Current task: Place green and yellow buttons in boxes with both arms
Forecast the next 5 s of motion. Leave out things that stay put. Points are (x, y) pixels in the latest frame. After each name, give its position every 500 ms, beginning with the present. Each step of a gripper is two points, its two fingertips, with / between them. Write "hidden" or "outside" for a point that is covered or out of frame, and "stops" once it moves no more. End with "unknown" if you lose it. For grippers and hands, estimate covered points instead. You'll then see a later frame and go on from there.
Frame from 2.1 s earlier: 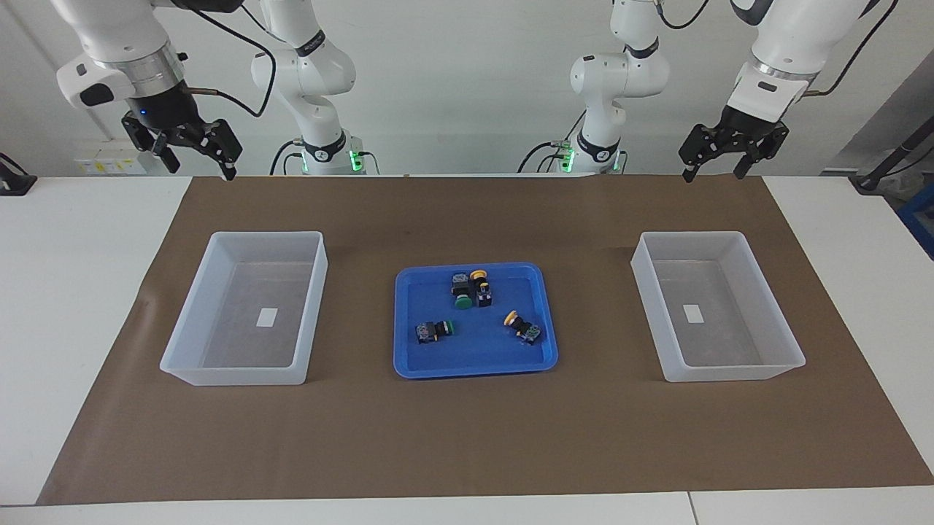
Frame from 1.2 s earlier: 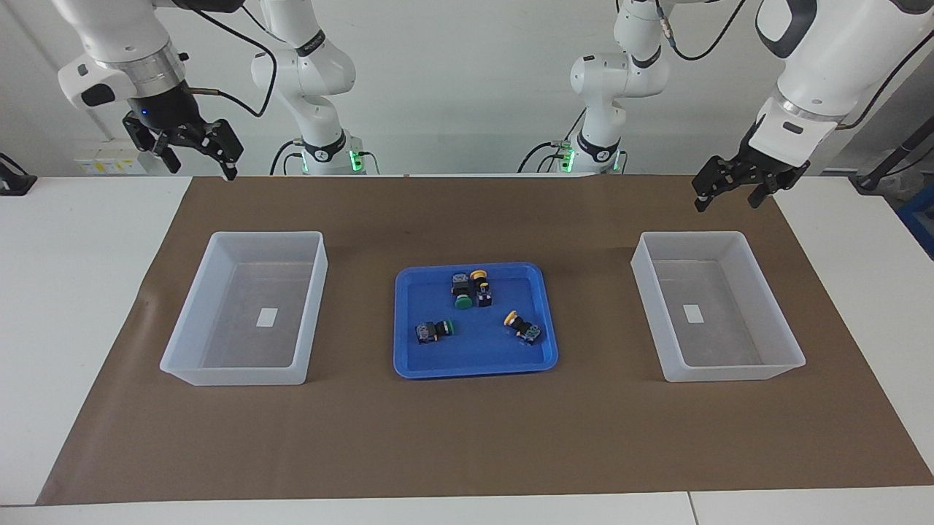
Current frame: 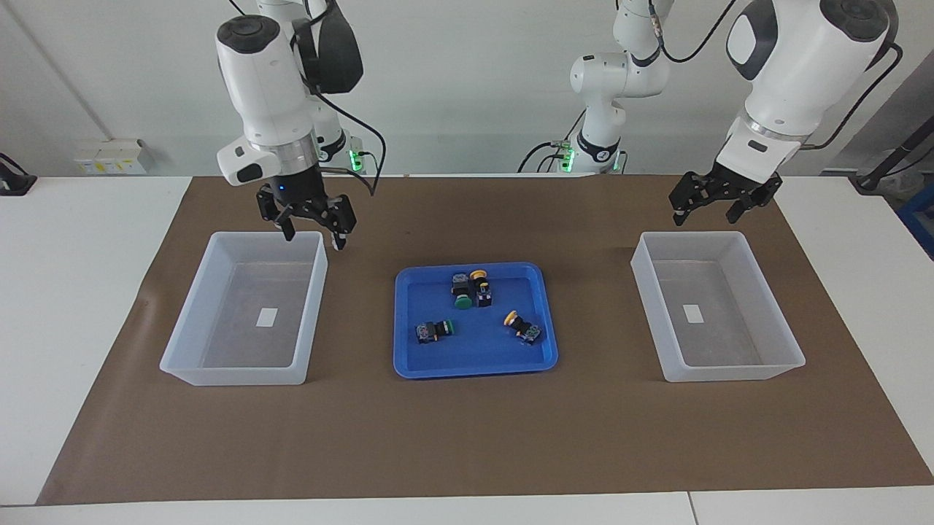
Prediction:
green button: (433, 330) (433, 330) (433, 330) (433, 330) (433, 330) (423, 322) (352, 289) (240, 280) (219, 295) (249, 314) (264, 318)
yellow button: (522, 327) (522, 327) (522, 327) (522, 327) (522, 327) (523, 327) (525, 327) (530, 328) (560, 324) (659, 324) (736, 317)
robot's left gripper: (679, 222)/(728, 220) (613, 244)/(659, 237) (538, 312)/(572, 294) (523, 344)/(544, 317) (509, 343)/(526, 316) (510, 341)/(523, 319) (514, 338)/(521, 326) (519, 335)/(525, 325) (583, 340)/(590, 328) (680, 316)/(692, 309) (722, 310)/(738, 307)
robot's right gripper: (295, 241)/(342, 249) (383, 299)/(420, 314) (413, 311)/(443, 332) (421, 318)/(448, 341) (425, 329)/(439, 341) (424, 322)/(438, 334) (353, 285)/(372, 293) (220, 278)/(244, 279) (229, 308)/(251, 308) (246, 318)/(270, 318) (247, 315)/(291, 312)

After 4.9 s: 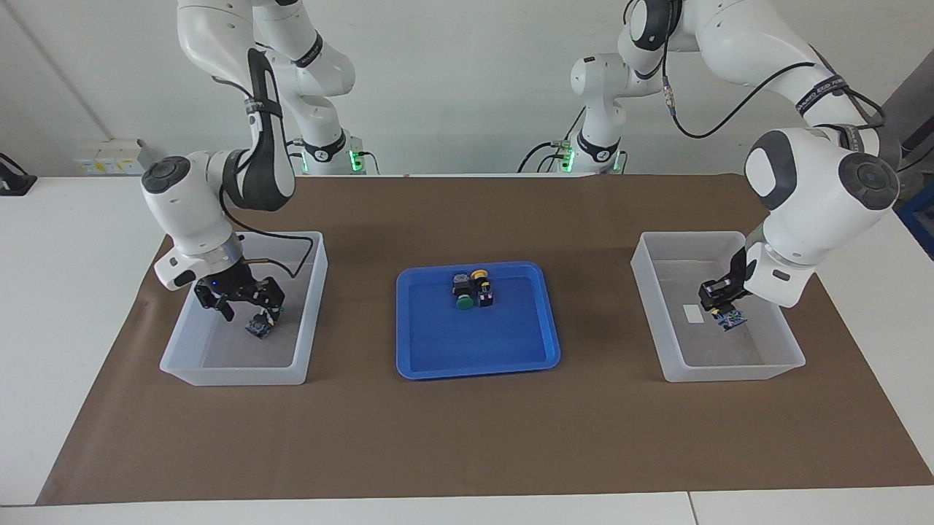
green button: (461, 292) (461, 292) (461, 292) (461, 292) (461, 292) (461, 292) (461, 292) (446, 293) (384, 291) (273, 301) (258, 318)
yellow button: (725, 314) (742, 322) (723, 323) (700, 323) (692, 325) stops
robot's left gripper: (712, 307)/(726, 303) (725, 319)/(739, 317) (693, 317)/(707, 317) (684, 322)/(698, 322) (680, 322)/(701, 323) (699, 302)/(729, 303) (670, 292)/(696, 291) (640, 293)/(665, 290) (579, 301)/(604, 297) (508, 294)/(536, 293) (478, 290)/(514, 290)
robot's right gripper: (234, 317)/(276, 317) (317, 303)/(362, 296) (404, 297)/(445, 287) (442, 303)/(481, 292) (443, 308)/(478, 297) (437, 306)/(470, 295) (439, 302)/(470, 292) (445, 301)/(461, 297) (383, 296)/(402, 293) (263, 305)/(282, 303) (251, 320)/(269, 318)

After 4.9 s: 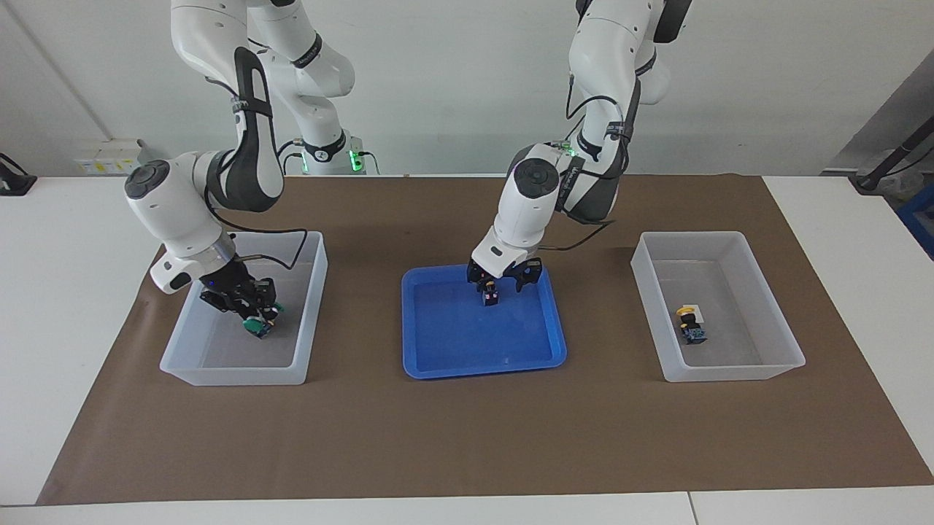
green button: (254, 316) (286, 331) stops
yellow button: (487, 286) (487, 286) (487, 286) (486, 289) (488, 290) (502, 297) (566, 305) (652, 302) (693, 298) (722, 299) (724, 298)
robot's left gripper: (479, 290)/(516, 291) (470, 290)/(505, 291) (470, 289)/(498, 290) (478, 291)/(490, 291) (478, 293)/(491, 293) (505, 299)/(519, 299) (557, 306)/(571, 304) (647, 297)/(661, 296) (712, 291)/(726, 291) (711, 296)/(725, 296) (712, 300)/(725, 299)
robot's right gripper: (250, 318)/(268, 316) (237, 320)/(276, 317) (196, 286)/(244, 285) (169, 224)/(222, 228) (164, 171)/(216, 179) (165, 173)/(216, 181) (169, 173)/(219, 181) stops

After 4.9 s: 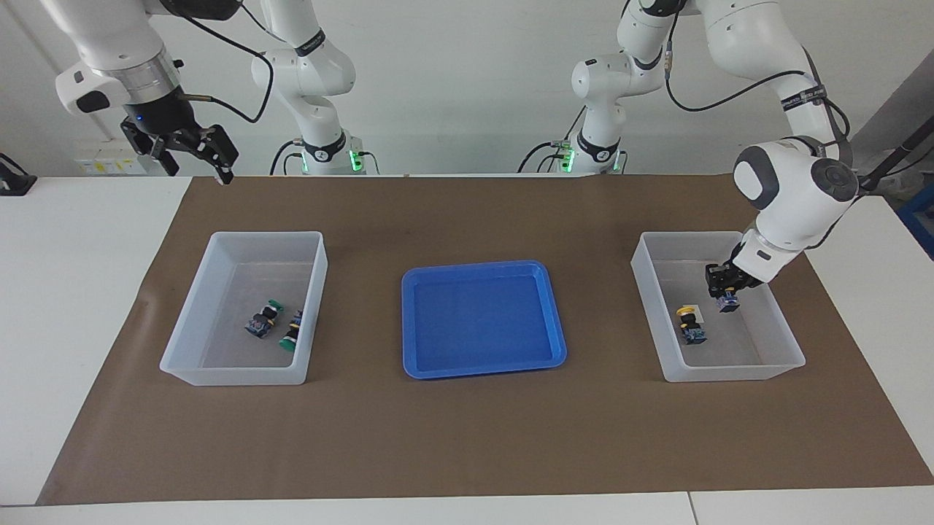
robot's left gripper: (714, 298)/(727, 297) (706, 305)/(719, 305) (700, 309)/(717, 308) (712, 297)/(746, 296) (689, 258)/(728, 258) (656, 246)/(696, 247) (656, 232)/(695, 232) (682, 214)/(731, 216) (676, 212)/(725, 213) (686, 201)/(737, 201) (691, 194)/(744, 194)

